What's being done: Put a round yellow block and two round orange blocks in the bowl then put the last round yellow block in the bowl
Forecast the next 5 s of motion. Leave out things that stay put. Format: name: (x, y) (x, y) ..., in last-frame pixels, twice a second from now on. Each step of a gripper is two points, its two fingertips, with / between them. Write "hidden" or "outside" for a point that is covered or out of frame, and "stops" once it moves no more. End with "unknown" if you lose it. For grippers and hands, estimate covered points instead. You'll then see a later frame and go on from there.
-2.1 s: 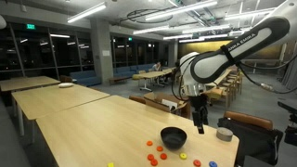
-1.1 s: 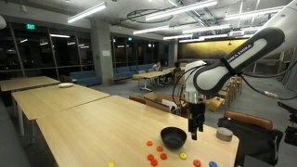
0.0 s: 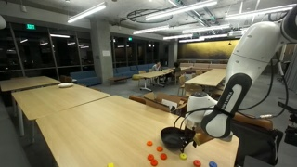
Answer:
round yellow block: (183, 156) (183, 156) (183, 156) (183, 156) (183, 156) (184, 156) (185, 155) (185, 150) (185, 141) (179, 133) (176, 136)
gripper: (194, 147)/(182, 152) (193, 151)/(180, 155) (191, 155)/(178, 159) (190, 155)/(177, 158) (191, 154)/(178, 157) (191, 154)/(180, 157) (187, 154)/(181, 155) (187, 149)/(181, 150) (188, 141)/(182, 143) (180, 129)/(175, 130) (177, 133)/(171, 134)

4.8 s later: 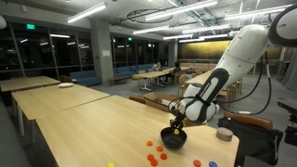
round yellow block: (176, 132) (175, 141) (175, 141) hidden hidden hidden hidden (175, 141) hidden hidden hidden
gripper: (178, 131)/(173, 132) (177, 135)/(168, 137) (173, 141)/(161, 145) (172, 153)/(161, 160) (174, 151)/(164, 158) (172, 151)/(162, 158) (168, 152)/(155, 156) (171, 155)/(156, 157) stops

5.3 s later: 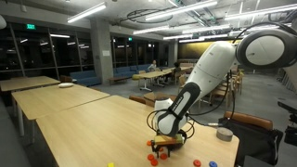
round orange block: (163, 156) (163, 149) (162, 141) (168, 136) (173, 131) hidden hidden hidden hidden hidden hidden
gripper: (169, 156)/(159, 157) (166, 156)/(159, 156) (165, 142)/(159, 142) (170, 134)/(164, 134) (176, 131)/(169, 131) (179, 144)/(165, 145) (172, 158)/(158, 162) (173, 163)/outside outside outside outside

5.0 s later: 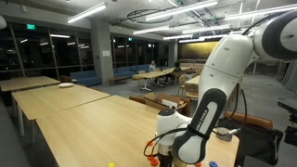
round orange block: hidden hidden hidden hidden hidden hidden hidden hidden (168, 135) (170, 136) (171, 142)
gripper: outside outside outside outside outside outside outside (165, 153)/(160, 157) (169, 133)/(164, 135) (176, 132)/(168, 134) (173, 138)/(161, 143)

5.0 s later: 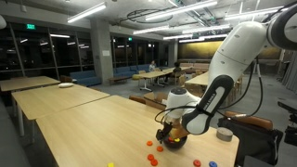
gripper: (173, 138)/(161, 143) (166, 155)/(154, 164) (164, 165)/outside outside outside outside outside outside outside outside outside

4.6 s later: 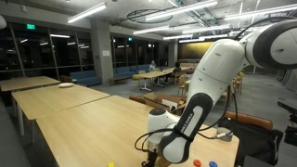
round yellow block: hidden (158, 165) (161, 153) (168, 137) (174, 137) (177, 143) stops
gripper: outside outside (162, 151)/(156, 153) (171, 133)/(165, 134) (179, 130)/(171, 130) (184, 129)/(171, 129) (194, 126)/(181, 129) (212, 122)/(198, 124) (229, 110)/(217, 114) (228, 109)/(224, 114) (229, 111)/(226, 115)

